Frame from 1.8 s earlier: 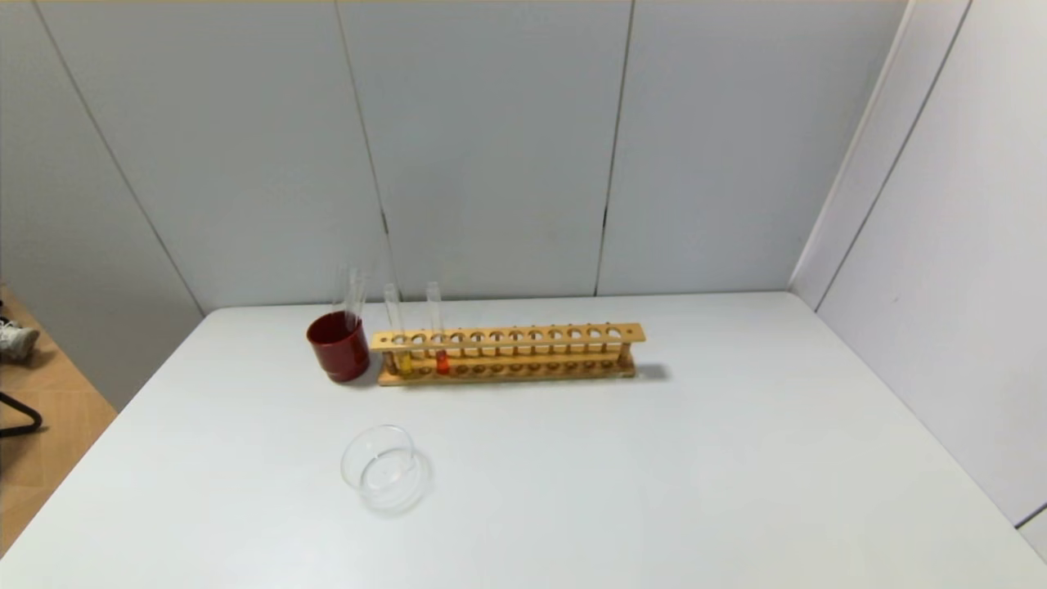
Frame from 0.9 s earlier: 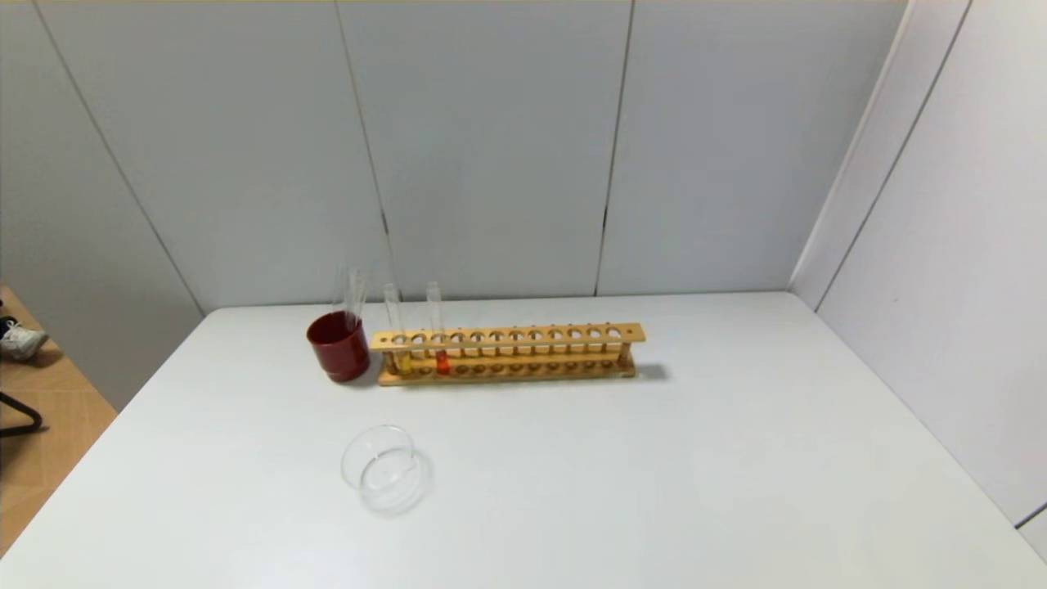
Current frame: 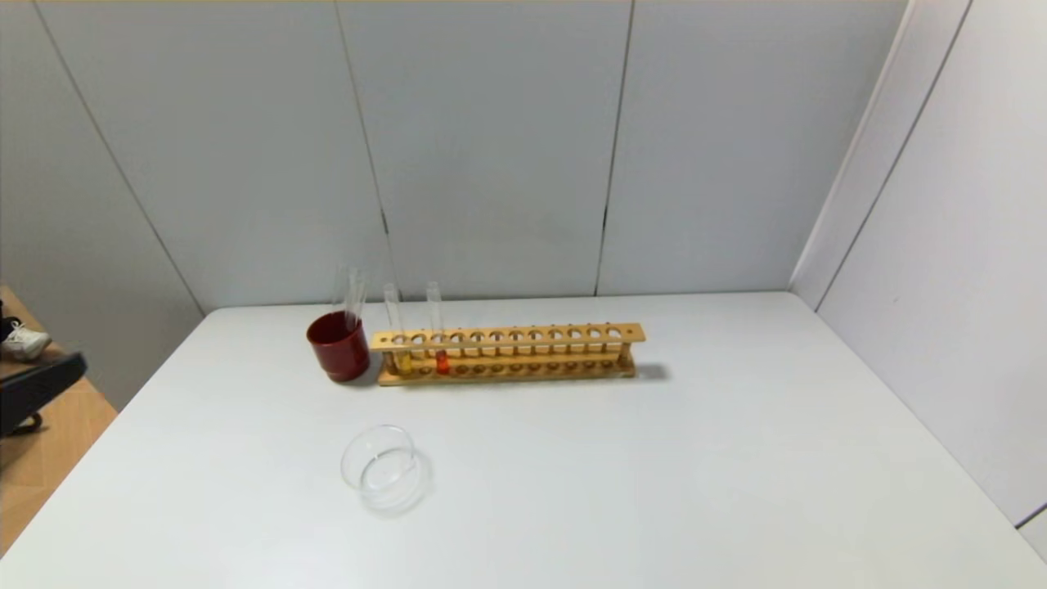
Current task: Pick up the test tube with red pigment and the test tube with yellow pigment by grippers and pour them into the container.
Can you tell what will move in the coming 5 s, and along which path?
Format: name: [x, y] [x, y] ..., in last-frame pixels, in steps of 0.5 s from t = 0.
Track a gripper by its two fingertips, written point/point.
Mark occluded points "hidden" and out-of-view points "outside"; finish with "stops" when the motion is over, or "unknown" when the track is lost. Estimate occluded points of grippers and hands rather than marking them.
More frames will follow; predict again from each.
robot's left gripper: outside/[88, 336] [190, 303]/[275, 310] [289, 319]/[359, 326] [333, 331]/[396, 336] [354, 317]/[413, 320] [359, 314]/[417, 316] [361, 314]/[418, 316] [364, 313]/[420, 316] stops

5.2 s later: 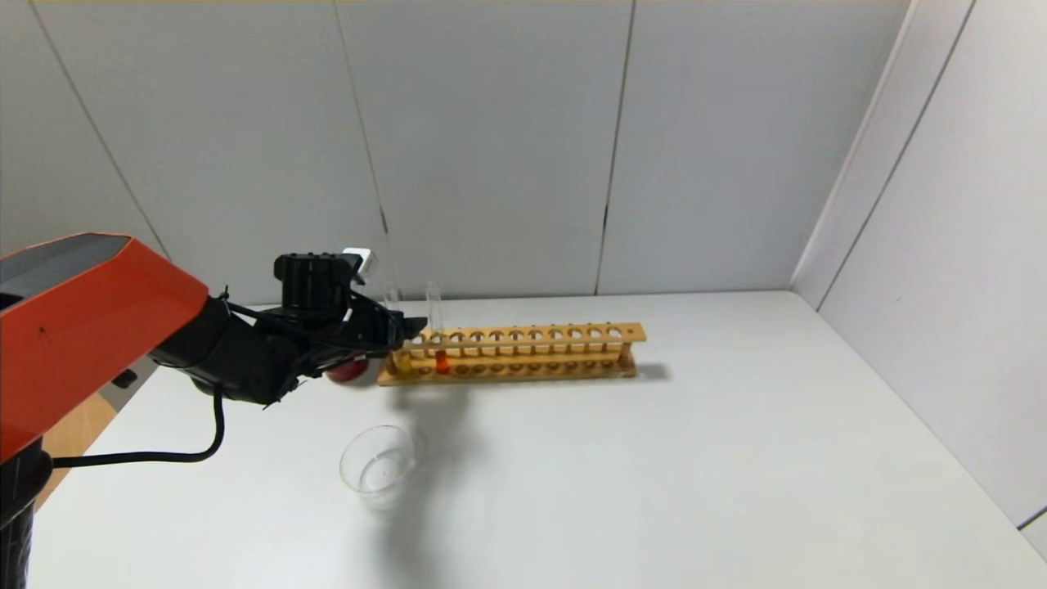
test tube with yellow pigment: [398, 329] [398, 326] [392, 307] [379, 264] [347, 234] [310, 280] [284, 321] [262, 358] [257, 353] [255, 343] [253, 363]
robot's left gripper: [373, 310]/[423, 315] [393, 311]/[405, 312] [396, 285]/[405, 286] [380, 239]/[391, 240] [351, 206]/[363, 207] [313, 260]/[326, 263] [300, 303]/[313, 306] [275, 337]/[287, 343] [273, 332]/[282, 341] [277, 318]/[284, 330] [283, 352]/[286, 367]

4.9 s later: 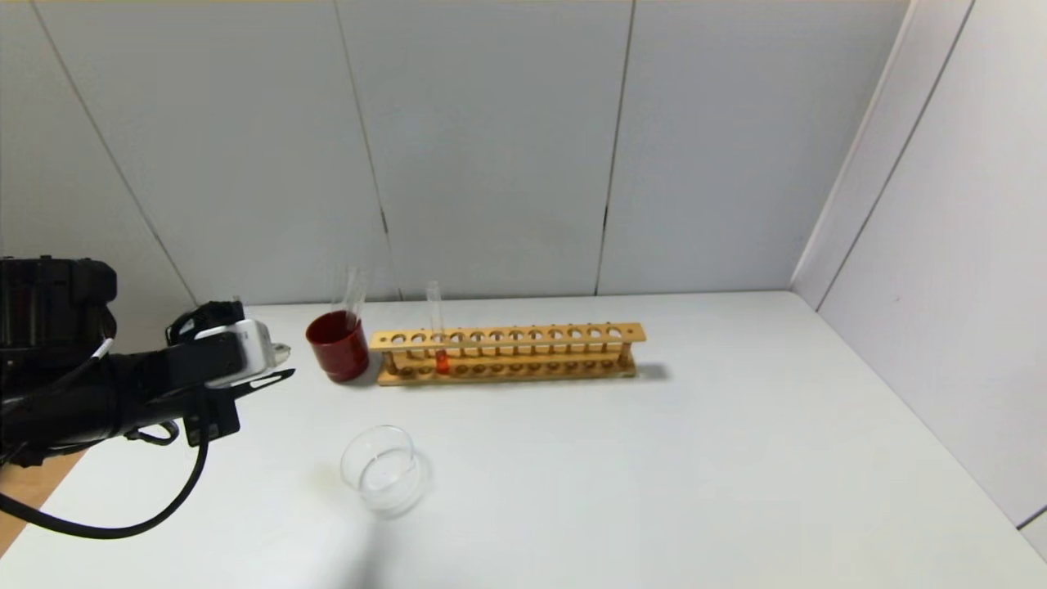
test tube with yellow pigment: [252, 362] [263, 369] [274, 375] [281, 377] [293, 377] [310, 380] [321, 382] [327, 386] [332, 390] stops
robot's left gripper: [282, 350]/[286, 364] [295, 366]/[297, 380] [306, 366]/[307, 380] [301, 372]/[300, 385] [316, 366]/[315, 379] [330, 365]/[328, 377] [344, 369]/[341, 380] [345, 374]/[342, 385] [358, 378]/[354, 389] stops

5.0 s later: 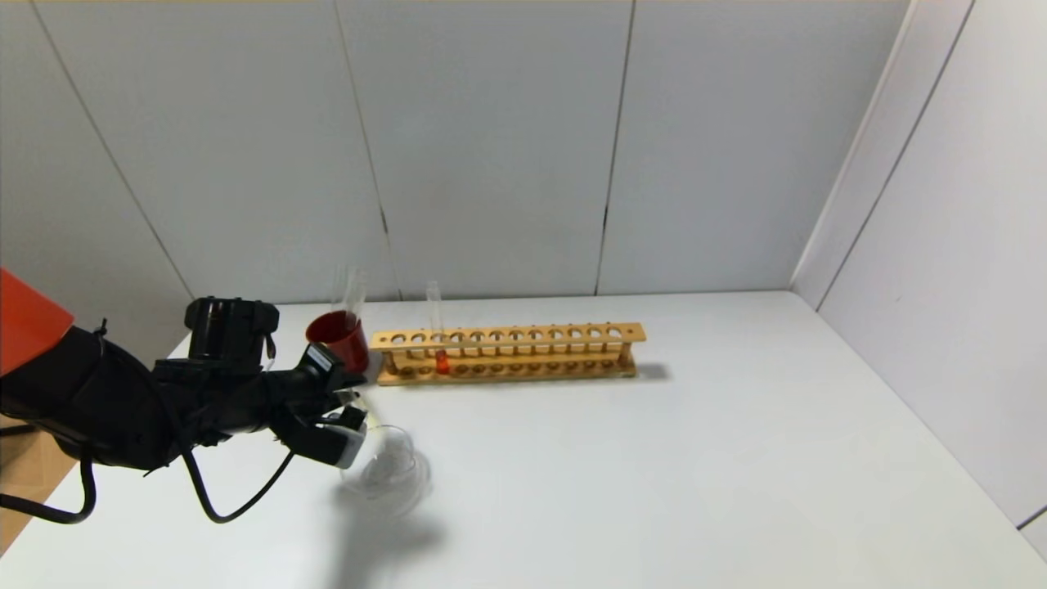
test tube with yellow pigment: [337, 391] [338, 393] [339, 394] [343, 391] [347, 388] [349, 386] [352, 381] [347, 379] [347, 373] [353, 364] [346, 355]
robot's left gripper: [361, 379]/[355, 389] [359, 390]/[353, 400] [359, 389]/[354, 398] [363, 388]/[357, 398] [367, 380]/[361, 389] [368, 383]/[362, 391] [370, 375]/[364, 383] [366, 378]/[359, 386] [367, 371]/[360, 378] [375, 359]/[368, 366] [371, 361]/[365, 368]

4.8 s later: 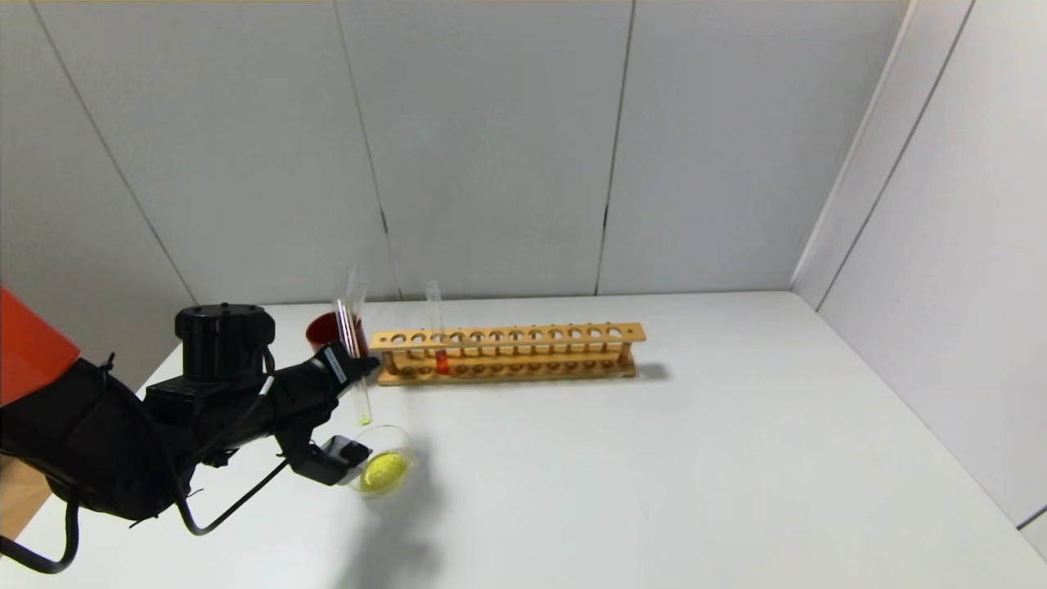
test tube with yellow pigment: [353, 363] [335, 342] [318, 308] [302, 273] [304, 264] [319, 279] [323, 298] [325, 312] [325, 317] stops
robot's left gripper: [374, 361]/[367, 368] [357, 335]/[353, 345] [269, 232]/[278, 243] [269, 220]/[283, 224] [278, 236]/[291, 235] [300, 255]/[311, 253] [308, 268]/[319, 266] [304, 278]/[321, 275] [281, 277]/[339, 266] [286, 267]/[360, 266] [347, 319]/[426, 324]

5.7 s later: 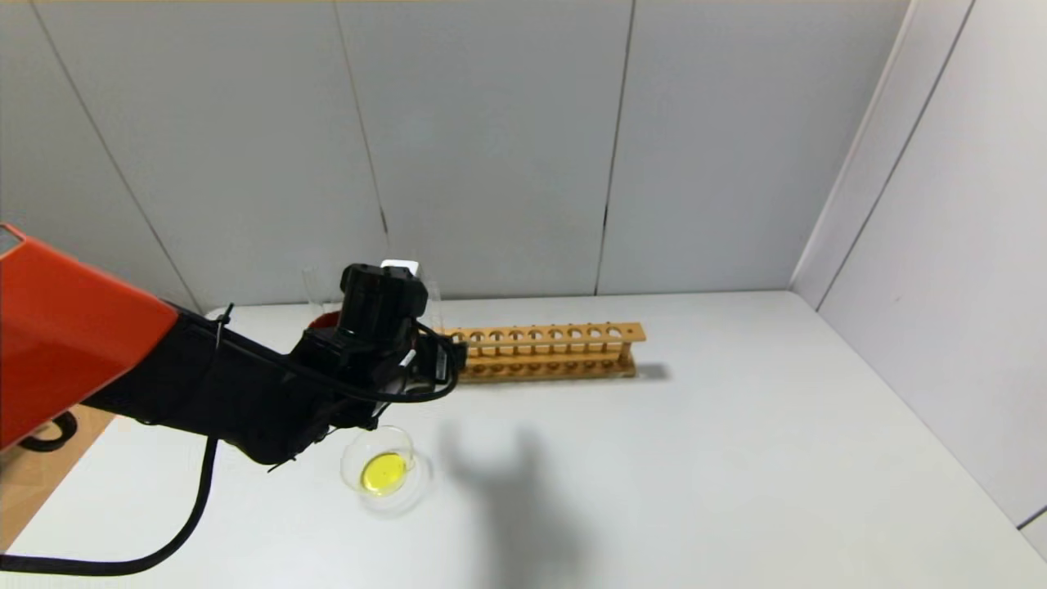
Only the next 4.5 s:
test tube with red pigment: [438, 329] [438, 329] [438, 329] [438, 329] [437, 323] [428, 299] [409, 262] [379, 250] [329, 286] [279, 323]
robot's left gripper: [391, 335]/[463, 340] [393, 318]/[459, 319] [404, 317]/[464, 317] [428, 317]/[448, 318] [434, 315]/[444, 316] [432, 281]/[442, 282] [420, 234]/[431, 235] [373, 233]/[386, 234] [310, 271]/[322, 275] [275, 318]/[285, 327]

